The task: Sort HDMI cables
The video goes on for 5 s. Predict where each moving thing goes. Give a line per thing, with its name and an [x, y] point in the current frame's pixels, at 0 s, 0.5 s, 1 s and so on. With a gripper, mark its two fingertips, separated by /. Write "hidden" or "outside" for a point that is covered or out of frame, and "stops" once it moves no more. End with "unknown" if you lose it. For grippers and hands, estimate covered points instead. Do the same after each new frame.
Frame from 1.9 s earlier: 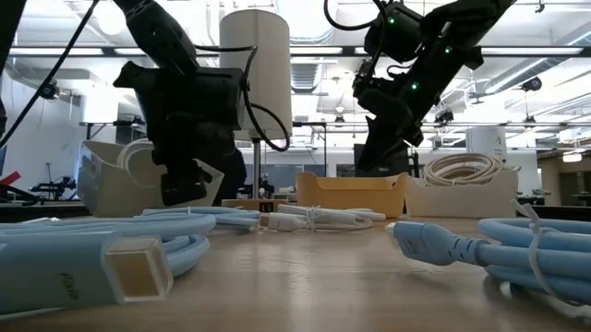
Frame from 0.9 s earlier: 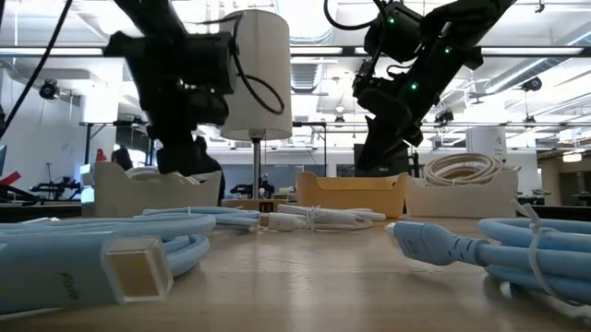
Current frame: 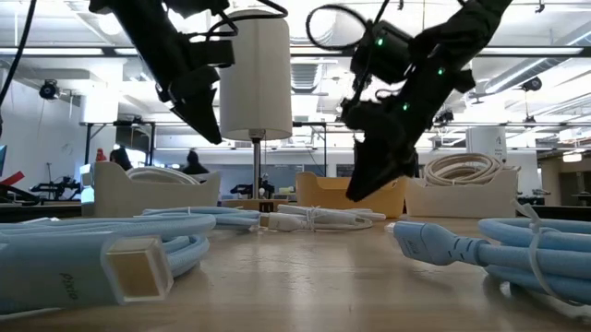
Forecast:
coiled white HDMI cable: [319, 219] [321, 217] [331, 208] [325, 214] [326, 219] [326, 219] [315, 217] [301, 213] [287, 209] [250, 146] [209, 112]
small coiled blue HDMI cable: [199, 219] [199, 219] [199, 219] [198, 219] [198, 219] [198, 219] [185, 218] [169, 218] [153, 218] stops
robot's left gripper: [216, 137]/[220, 139] [213, 140]/[216, 143] [220, 151]/[226, 150] [262, 134]/[267, 126] [279, 175]/[286, 169] [280, 173]/[287, 167] [283, 212]/[292, 208] [281, 243]/[284, 243] [283, 184]/[284, 183] [245, 101]/[246, 101] [192, 73]/[193, 73]
robot's right gripper: [348, 199]/[353, 200] [349, 231]/[354, 231] [339, 190]/[340, 190] [317, 140]/[317, 140] [330, 156]/[330, 156] [336, 164]/[336, 165] [331, 160]/[332, 160] stops

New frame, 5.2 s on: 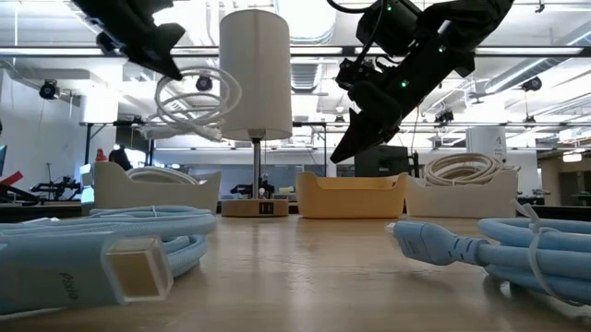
coiled white HDMI cable: [192, 106] [172, 146] [168, 154] [163, 162] stops
small coiled blue HDMI cable: [152, 218] [152, 218] [152, 218] [152, 218] [152, 218] [152, 218] [152, 218] [152, 218] [152, 218] [157, 217] [206, 164]
robot's left gripper: [178, 71]/[179, 71] [152, 105]/[153, 105] [144, 134]/[148, 136] [150, 126]/[160, 130] [166, 92]/[176, 95] [165, 110]/[172, 113] [167, 110]/[175, 112] [186, 104]/[185, 94] [170, 174]/[161, 163] [164, 231]/[158, 229] [205, 172]/[204, 170]
robot's right gripper: [332, 161]/[332, 161] [332, 161]/[332, 161] [332, 161]/[332, 161] [332, 161]/[332, 161] [329, 155]/[329, 155] [319, 143]/[319, 143] [315, 150]/[315, 150] [307, 138]/[307, 138] [308, 139]/[308, 139] [307, 138]/[307, 138] [324, 126]/[324, 126]

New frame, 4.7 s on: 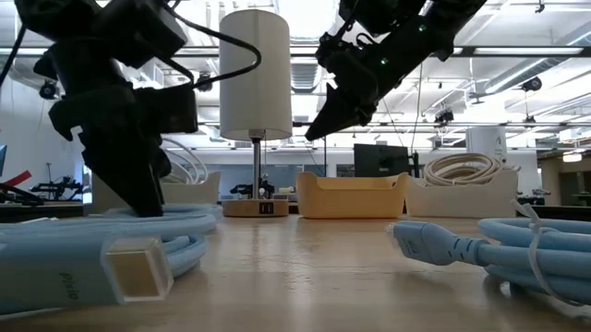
small coiled blue HDMI cable: [161, 216] [236, 129] [288, 92] [344, 120] [347, 145] [350, 169] [353, 189] stops
robot's left gripper: [165, 222]/[163, 221] [246, 123]/[245, 121] [300, 89]/[301, 87] [358, 119]/[360, 119] [376, 159]/[379, 160] [365, 170]/[372, 172] [362, 158]/[373, 161] [325, 78]/[329, 72] [218, 89]/[208, 72] [163, 178]/[141, 160] [154, 221]/[120, 206]
robot's right gripper: [307, 138]/[307, 138] [344, 99]/[344, 100] [402, 109]/[402, 109] [414, 113]/[413, 115] [443, 121]/[441, 123] [452, 133]/[450, 134] [450, 132]/[449, 134] [440, 128]/[439, 129] [415, 84]/[412, 88] [397, 75]/[393, 80] [399, 140]/[395, 142]

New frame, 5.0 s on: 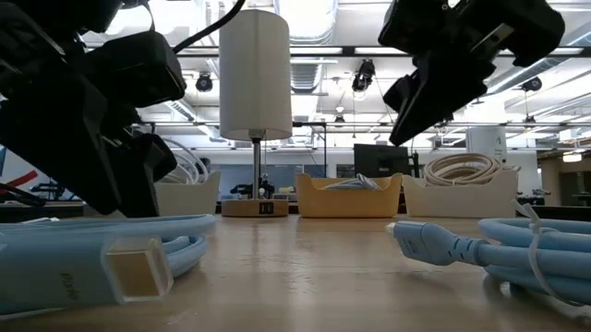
coiled blue HDMI cable: [102, 261] [142, 243] [182, 226] [293, 163] [347, 125] [353, 132] [351, 143] [348, 153] [345, 163] [344, 174] [344, 178]
robot's left gripper: [154, 221]/[120, 206] [152, 255]/[131, 253] [196, 214]/[194, 213] [293, 139]/[293, 138] [332, 97]/[333, 97] [340, 101]/[341, 102] [331, 132]/[332, 133] [328, 133]/[332, 139] [329, 124]/[336, 137] [332, 135]/[338, 148] [350, 145]/[356, 154]
robot's right gripper: [399, 140]/[395, 142] [382, 147]/[377, 150] [391, 80]/[382, 90] [423, 109]/[408, 122] [464, 141]/[447, 151] [481, 156]/[462, 164] [491, 165]/[471, 172] stops

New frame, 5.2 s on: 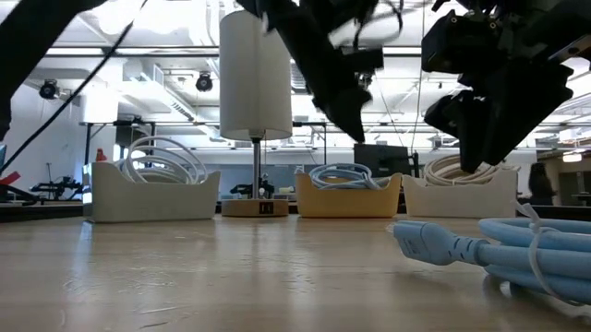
coiled blue HDMI cable: [513, 255] [513, 255] [513, 255] [513, 255] [505, 243] [501, 246] [499, 254] [499, 254] [497, 253] [483, 227] [430, 146]
robot's left gripper: [353, 132]/[359, 139] [316, 83]/[319, 84] [251, 20]/[252, 13] [204, 53]/[202, 41] [200, 64]/[199, 52] [199, 65]/[199, 53] [198, 70]/[197, 58] [195, 77]/[194, 67] stops
robot's right gripper: [489, 164]/[469, 171] [452, 134]/[437, 146] [511, 81]/[486, 107] [537, 176]/[510, 193] [568, 252]/[531, 254] [499, 228]/[498, 228] [445, 124]/[445, 124] [506, 204]/[494, 208] [499, 240]/[473, 240] [469, 271]/[463, 268] [391, 143]/[390, 143]

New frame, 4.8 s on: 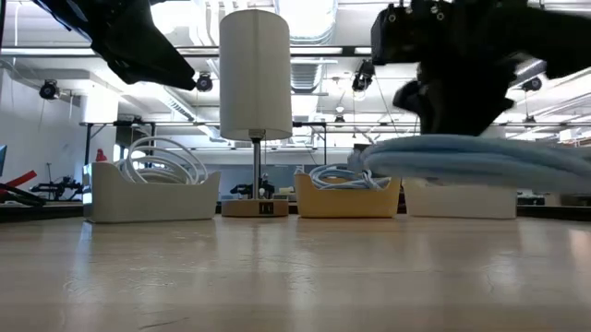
coiled blue HDMI cable: [473, 162] [366, 123] [352, 151] [353, 176] stops
robot's left gripper: [194, 81]/[193, 71] [197, 76]/[196, 65] [197, 77]/[197, 66] [198, 77]/[198, 68] [195, 87]/[196, 79] [195, 88]/[196, 79] [195, 88]/[196, 80] [203, 47]/[187, 24] [113, 130]/[78, 110] outside outside
robot's right gripper: [431, 183]/[429, 183] [364, 110]/[365, 109] [352, 133]/[353, 131] [351, 174]/[351, 171] [350, 171]/[351, 165] [348, 163]/[349, 157] [340, 134]/[341, 129] [370, 111]/[363, 117] [377, 140]/[372, 142] [350, 129]/[347, 134] [325, 86]/[322, 96]

